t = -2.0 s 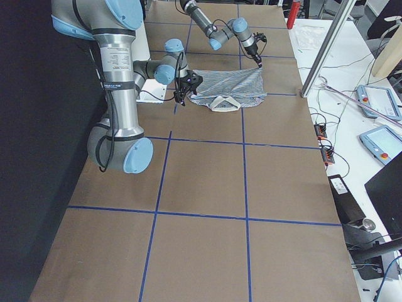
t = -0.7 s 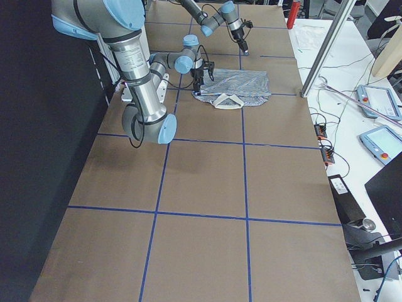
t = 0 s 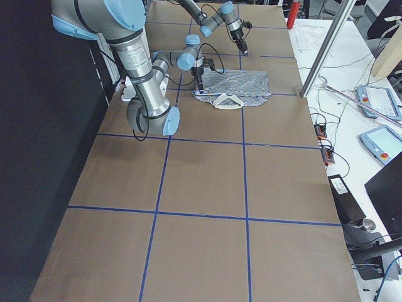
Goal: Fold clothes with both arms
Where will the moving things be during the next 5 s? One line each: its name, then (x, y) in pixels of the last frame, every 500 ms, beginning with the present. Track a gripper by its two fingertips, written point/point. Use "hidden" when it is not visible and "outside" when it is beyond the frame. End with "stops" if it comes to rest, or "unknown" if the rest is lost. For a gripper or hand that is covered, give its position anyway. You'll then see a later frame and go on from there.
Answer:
robot's right gripper: (200, 88)/(201, 94) (199, 90)/(201, 96) (199, 94)/(201, 99) (197, 104)/(200, 110) (201, 97)/(204, 103) (211, 90)/(214, 95) (214, 91)/(216, 94) (215, 93)/(215, 93) (217, 93)/(217, 93) (213, 99)/(214, 100) (213, 98)/(214, 102)

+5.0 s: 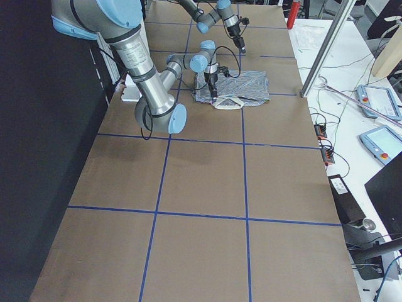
robot's left gripper: (242, 53)/(245, 54) (242, 52)/(244, 53) (242, 52)/(244, 53) (242, 52)/(244, 53) (242, 52)/(244, 53) (242, 52)/(244, 53) (242, 52)/(244, 52) (241, 51)/(243, 52) (239, 50)/(242, 51) (232, 51)/(235, 51) (208, 58)/(212, 59)
robot's right gripper: (213, 98)/(214, 102) (211, 93)/(209, 98) (202, 91)/(198, 96) (203, 91)/(196, 97) (203, 93)/(196, 99) (203, 94)/(196, 100) (202, 95)/(196, 100) (199, 96)/(196, 98) (198, 95)/(197, 95) stops

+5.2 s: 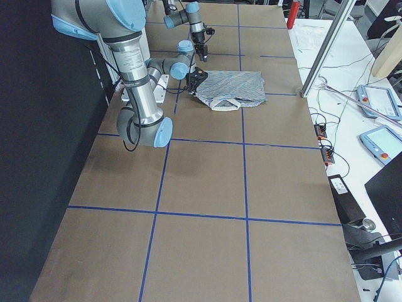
striped shirt with white collar: (229, 89) (229, 89) (229, 89) (229, 89) (229, 89) (229, 89) (222, 91) (215, 93) (217, 94) (222, 94) (224, 93)
robot's left gripper: (203, 61)/(207, 62) (194, 68)/(197, 70) (192, 70)/(194, 72) (192, 70)/(194, 72) (192, 71)/(194, 73) (193, 72)/(194, 73) (193, 68)/(193, 68) (185, 62)/(185, 62) (190, 56)/(190, 56) (209, 58)/(209, 58) (223, 65)/(223, 65)
robot's right gripper: (195, 94)/(195, 95) (195, 94)/(194, 95) (195, 94)/(194, 95) (195, 94)/(194, 95) (195, 94)/(194, 94) (195, 94)/(195, 95) (193, 95)/(192, 96) (180, 92)/(180, 93) (194, 86)/(193, 87) (217, 86)/(216, 87) (233, 92)/(232, 93)

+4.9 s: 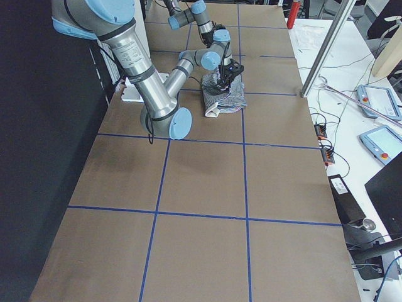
robot's left gripper: (218, 62)/(218, 62) (243, 66)/(245, 67) (249, 62)/(251, 63) (236, 72)/(236, 72) (227, 82)/(227, 82) (234, 85)/(234, 85) (257, 75)/(257, 75) (254, 66)/(254, 66) (240, 53)/(240, 53) (234, 43)/(234, 43) (230, 40)/(230, 40)
robot's right gripper: (229, 89)/(228, 90) (251, 96)/(246, 101) (260, 94)/(252, 103) (257, 93)/(250, 104) (256, 93)/(249, 103) (256, 93)/(248, 103) (254, 92)/(246, 103) (244, 88)/(237, 98) (234, 89)/(227, 100) (228, 87)/(222, 97) (225, 89)/(224, 92)

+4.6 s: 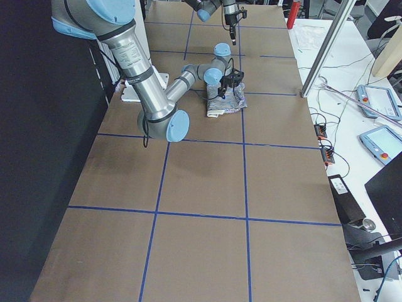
robot's left gripper: (232, 42)/(232, 42) (230, 39)/(230, 39) (230, 39)/(230, 39) (230, 39)/(230, 39) (230, 38)/(230, 38) (235, 29)/(235, 29) (237, 12)/(236, 14) outside/(229, 1) outside outside outside
robot's right gripper: (227, 87)/(221, 96) (226, 90)/(225, 92) (234, 96)/(234, 96) (251, 100)/(251, 100) (265, 109)/(265, 109) (260, 135)/(260, 136) (246, 164)/(246, 171) (223, 182)/(223, 202) (214, 188)/(216, 208) (211, 185)/(214, 205) (209, 186)/(212, 207)

